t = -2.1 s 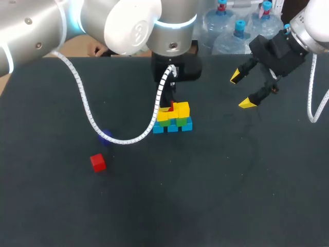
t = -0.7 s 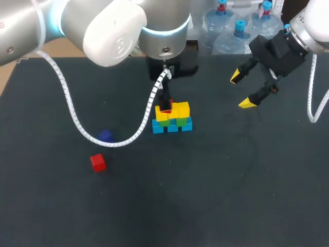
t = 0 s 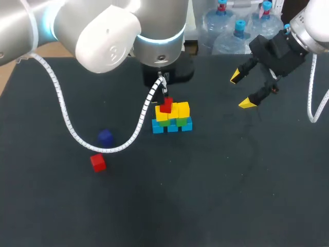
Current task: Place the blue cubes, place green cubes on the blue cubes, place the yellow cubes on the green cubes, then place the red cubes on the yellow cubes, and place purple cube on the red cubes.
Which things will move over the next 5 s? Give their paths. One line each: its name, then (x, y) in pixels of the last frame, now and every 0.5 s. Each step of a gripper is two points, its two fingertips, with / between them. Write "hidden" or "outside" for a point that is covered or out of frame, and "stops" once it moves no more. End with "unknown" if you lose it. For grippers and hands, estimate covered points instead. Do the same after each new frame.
robot's left gripper: (155, 98)/(155, 100) (157, 102)/(157, 102) (157, 99)/(157, 99) (157, 94)/(157, 95) (149, 85)/(150, 89) (144, 72)/(148, 101) (143, 65)/(150, 98) (115, 67)/(124, 97) (108, 80)/(114, 110) (103, 104)/(115, 135) (110, 117)/(120, 146)

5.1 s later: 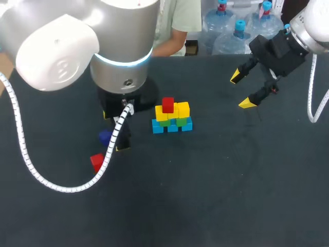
robot's left gripper: (109, 117)/(119, 147) (105, 112)/(115, 142) (95, 137)/(109, 165) (105, 150)/(118, 180) (93, 163)/(104, 192) (95, 158)/(104, 187) (98, 159)/(108, 187) (97, 162)/(107, 188) (100, 172)/(104, 180) (102, 177)/(103, 178) (94, 160)/(102, 179)

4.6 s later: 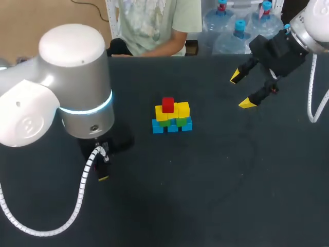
red cube: (98, 163) (98, 163) (98, 164) (98, 164) (99, 165) (99, 167) (106, 164) (118, 159) (148, 159) (168, 165) hidden
robot's left gripper: (100, 172)/(102, 176) (93, 156)/(102, 178) (97, 152)/(105, 174) (93, 156)/(101, 177) (95, 156)/(105, 177) (95, 161)/(104, 181) (98, 169)/(102, 177) (109, 160)/(112, 168) (144, 154)/(146, 164) (165, 160)/(166, 170) (176, 162)/(177, 172)

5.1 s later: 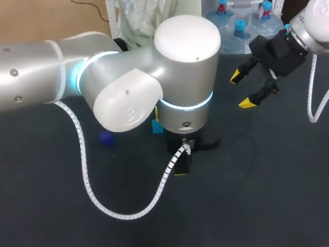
robot's left gripper: (177, 162)/(179, 172) (182, 159)/(183, 169) (188, 158)/(189, 168) (193, 157)/(194, 169) (188, 142)/(191, 171) (171, 132)/(173, 164) (141, 116)/(143, 148) (118, 96)/(123, 128) (114, 91)/(118, 121) (110, 86)/(115, 114) (114, 86)/(117, 112)

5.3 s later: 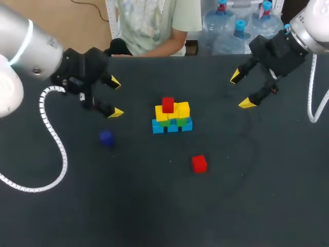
robot's left gripper: (118, 87)/(120, 112) (110, 89)/(116, 114) (109, 90)/(114, 115) (107, 89)/(111, 113) stops
robot's right gripper: (241, 105)/(233, 82) (241, 105)/(233, 82) (241, 105)/(233, 82) (241, 105)/(233, 82) (239, 105)/(229, 81) (227, 118)/(213, 94) (204, 119)/(200, 113) (186, 122)/(185, 122) (177, 126)/(177, 126) (170, 127)/(170, 127) (168, 124)/(168, 124)

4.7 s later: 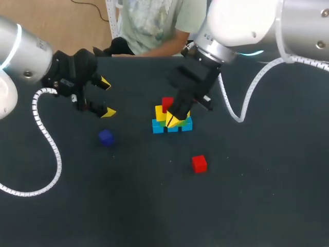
robot's right gripper: (168, 126)/(168, 126) (169, 123)/(169, 123) (170, 124)/(170, 124) (170, 122)/(170, 122) (170, 122)/(170, 122) (170, 122)/(170, 122) (170, 120)/(170, 120) (170, 120)/(170, 119) (170, 118)/(170, 118) (169, 116)/(169, 116) (169, 114)/(169, 114)

